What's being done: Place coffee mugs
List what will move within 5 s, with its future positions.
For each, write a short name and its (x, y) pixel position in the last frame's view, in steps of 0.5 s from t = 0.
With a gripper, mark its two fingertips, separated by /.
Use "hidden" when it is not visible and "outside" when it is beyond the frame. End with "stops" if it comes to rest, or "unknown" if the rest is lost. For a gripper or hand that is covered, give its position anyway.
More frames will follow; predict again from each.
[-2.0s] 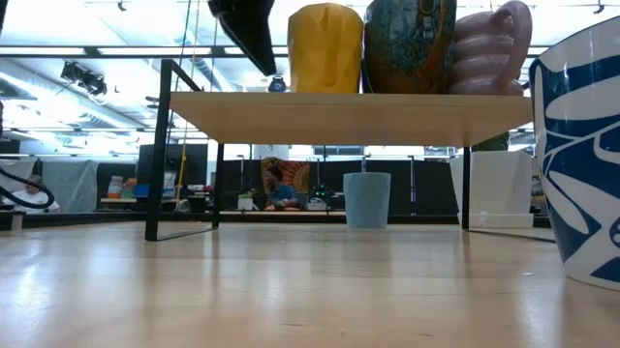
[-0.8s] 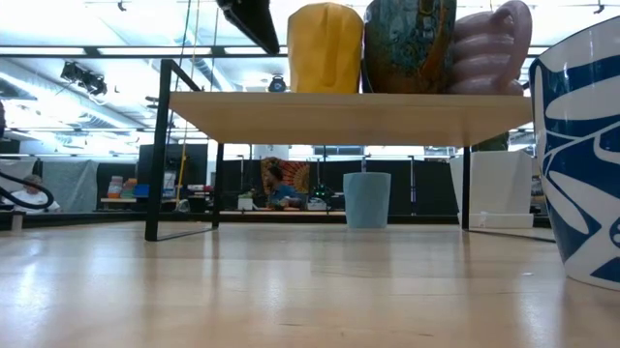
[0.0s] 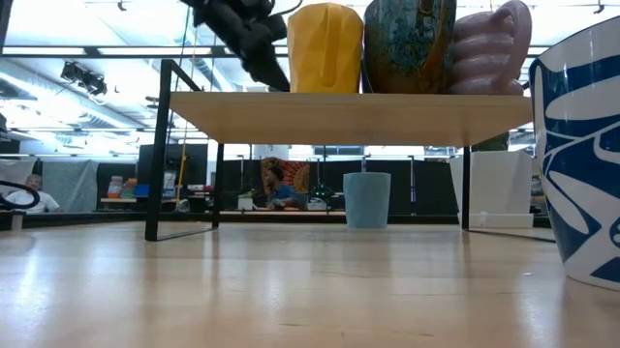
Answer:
blue and white patterned mug: (616, 153) (616, 153) (616, 153) (616, 153) (616, 153) (616, 153) (616, 153) (616, 153) (591, 151) (548, 149) (344, 121)
left gripper: (293, 102)/(303, 99) (317, 114)/(328, 109) (324, 98)/(335, 94) outside outside outside outside outside outside outside outside

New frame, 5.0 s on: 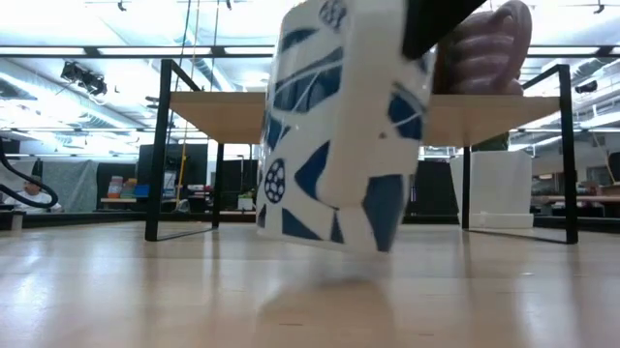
blue and white patterned mug: (344, 121) (345, 131) (338, 151) (336, 155) (336, 155) (336, 155) (337, 155) (323, 126) (273, 60) (224, 22) (230, 31)
left gripper: outside (261, 18)/(270, 7) outside (339, 35)/(327, 44) (337, 43)/(322, 50) (334, 52)/(315, 56) (319, 57)/(315, 60) (304, 70)/(314, 68) outside outside outside
right gripper: (409, 57)/(395, 48) (398, 75)/(386, 66) (403, 66)/(381, 58) outside outside outside outside outside outside outside outside

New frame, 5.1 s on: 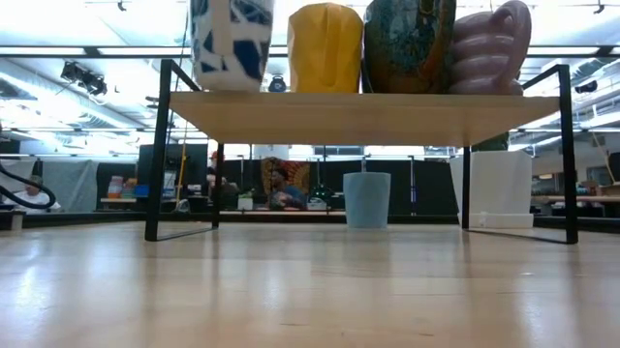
blue and white patterned mug: (232, 33) (235, 36) (239, 39) stops
left gripper: outside outside outside (213, 19)/(227, 14) outside outside (302, 78)/(316, 73) (317, 109)/(330, 104) (315, 104)/(328, 100) (293, 79)/(304, 76) (271, 54)/(281, 52)

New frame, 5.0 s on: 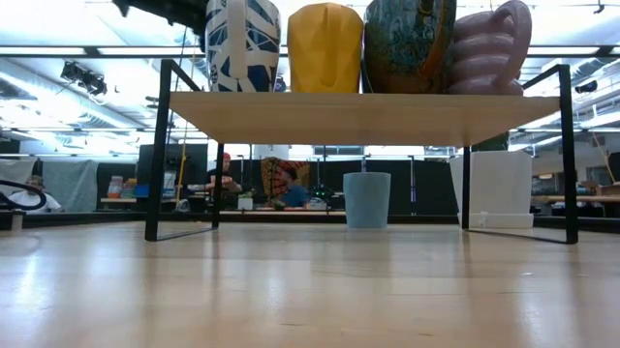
light blue mug: (366, 200) (366, 200) (366, 200) (366, 200) (366, 200) (366, 200) (366, 200) (365, 200) (361, 200) (356, 198) (344, 184)
left gripper: (271, 54)/(281, 52) (256, 46)/(264, 47) (236, 43)/(243, 45) (214, 52)/(220, 56) (200, 90)/(202, 94) stops
right gripper: outside (397, 68)/(384, 63) (391, 89)/(377, 84) (379, 125)/(366, 117) (369, 157)/(357, 145) (365, 167)/(354, 158) (367, 178)/(357, 169) (372, 188)/(365, 184) (369, 188)/(364, 184) (366, 186)/(362, 182) (355, 172)/(352, 170)

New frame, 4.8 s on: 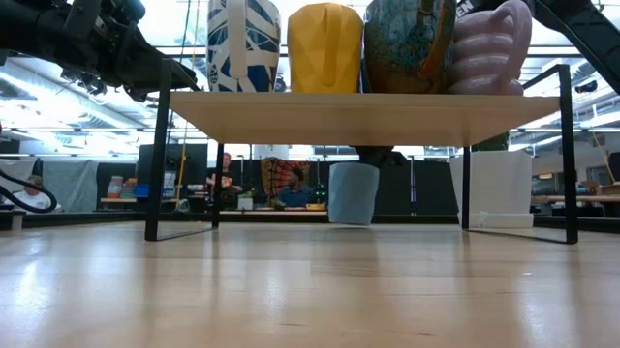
light blue mug: (353, 193) (331, 170) (314, 138) hidden (301, 70) (300, 39) (298, 32) (301, 31) (298, 32) (296, 38) (297, 49)
left gripper: (200, 90)/(202, 94) (200, 90)/(202, 94) (200, 90)/(202, 94) (200, 90)/(202, 94) (200, 90)/(202, 94) (200, 90)/(202, 94) (201, 90)/(204, 94) (219, 41)/(225, 43) (253, 21)/(261, 25) (274, 15)/(283, 18) (275, 28)/(284, 30)
right gripper: (362, 182)/(359, 179) (344, 159)/(341, 156) (326, 127)/(324, 124) (317, 93)/(314, 90) (314, 57)/(311, 54) (313, 27)/(310, 24) (311, 20)/(308, 17) (314, 19)/(311, 16) (310, 21)/(307, 18) (308, 27)/(305, 24) (309, 38)/(306, 35)

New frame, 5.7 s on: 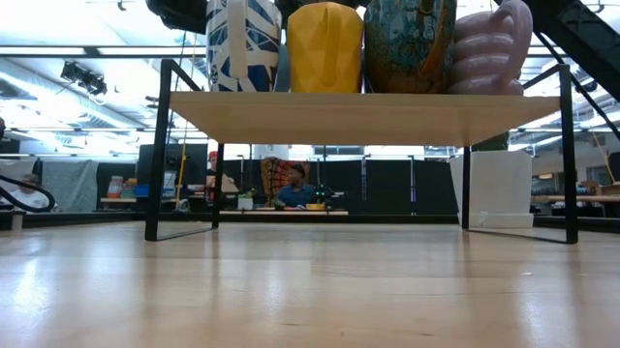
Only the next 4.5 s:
light blue mug: (298, 66) (298, 67) (294, 68) (279, 64) (273, 64) (271, 65) (271, 66) (271, 66) (266, 67) (259, 70)
left gripper: (275, 46)/(286, 46) (275, 49)/(285, 49) (272, 51)/(283, 51) (262, 52)/(275, 52) (255, 53)/(269, 53) (252, 54)/(266, 54) (251, 55)/(264, 55) (248, 56)/(262, 56) stops
right gripper: (309, 53)/(306, 50) (308, 55)/(306, 52) (305, 56)/(302, 53) (292, 55)/(289, 51) (288, 56)/(285, 52) (288, 56)/(285, 52) (288, 56)/(285, 52) (288, 56)/(285, 52) (287, 64)/(279, 55) (286, 74)/(272, 59)

